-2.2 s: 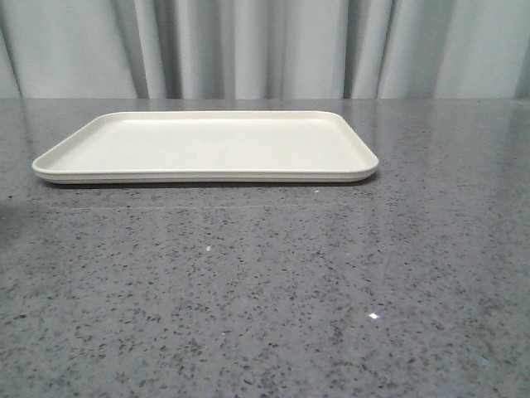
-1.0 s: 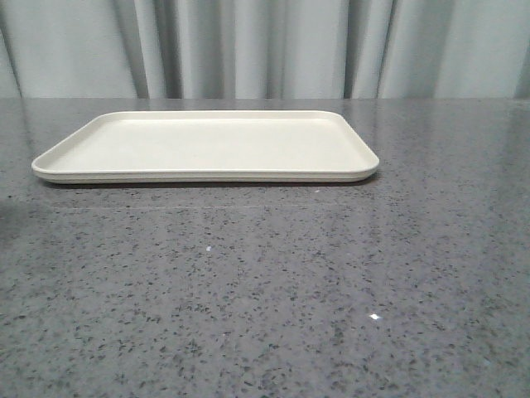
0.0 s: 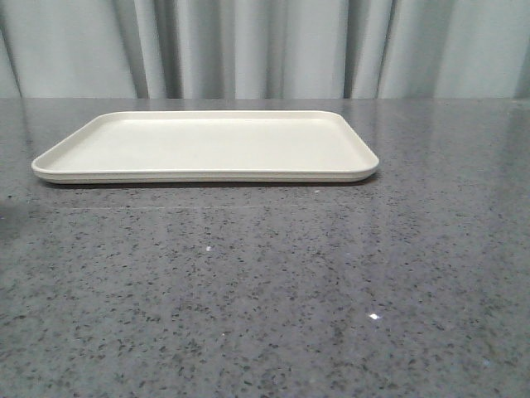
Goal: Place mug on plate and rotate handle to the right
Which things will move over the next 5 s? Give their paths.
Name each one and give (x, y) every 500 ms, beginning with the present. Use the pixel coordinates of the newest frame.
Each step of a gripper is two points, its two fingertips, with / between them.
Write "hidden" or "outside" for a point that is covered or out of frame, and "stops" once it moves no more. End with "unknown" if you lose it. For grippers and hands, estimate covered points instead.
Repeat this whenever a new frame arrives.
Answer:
white smiley mug with black handle: hidden hidden hidden hidden hidden hidden (2, 116) (56, 54) (157, 54) (210, 82) (213, 101)
left gripper: outside outside outside outside outside outside outside outside (149, 61)/(163, 55) (156, 67)/(170, 62) (162, 85)/(176, 81)

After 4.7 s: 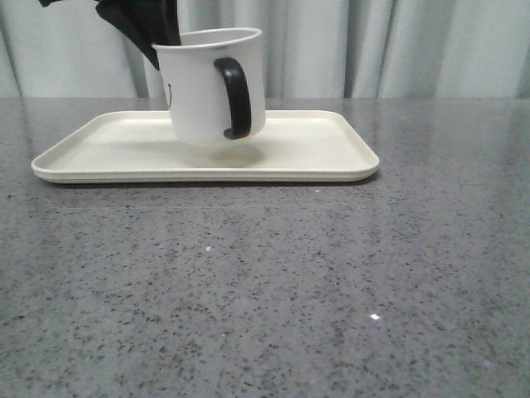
white smiley mug with black handle: (212, 87) (213, 110) (216, 114) stops
left gripper: (160, 71)/(174, 67) (163, 94)/(177, 90) (160, 99)/(188, 93) (153, 89)/(198, 81) (131, 31)/(203, 22) outside outside outside outside outside outside

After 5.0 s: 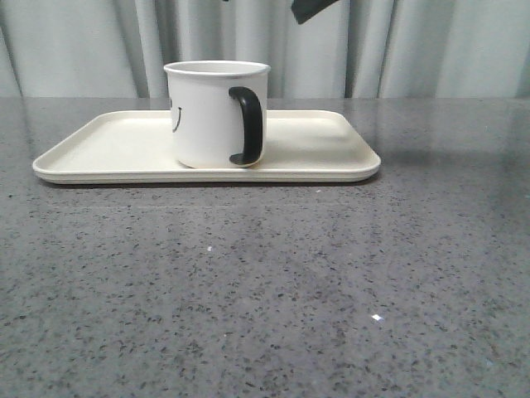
white smiley mug with black handle: (218, 114) (218, 114) (219, 114) (224, 82) (232, 44) (238, 67) (228, 67) (226, 77) (224, 105) (223, 108) (221, 111)
right gripper: (225, 1)/(299, 23) (219, 75)/(288, 89) (244, 93)/(272, 100) (256, 73)/(268, 77) outside (226, 52)/(238, 52) (216, 50)/(229, 50) (213, 60)/(227, 60) (210, 86)/(224, 86) (209, 91)/(226, 89) (208, 95)/(228, 91)

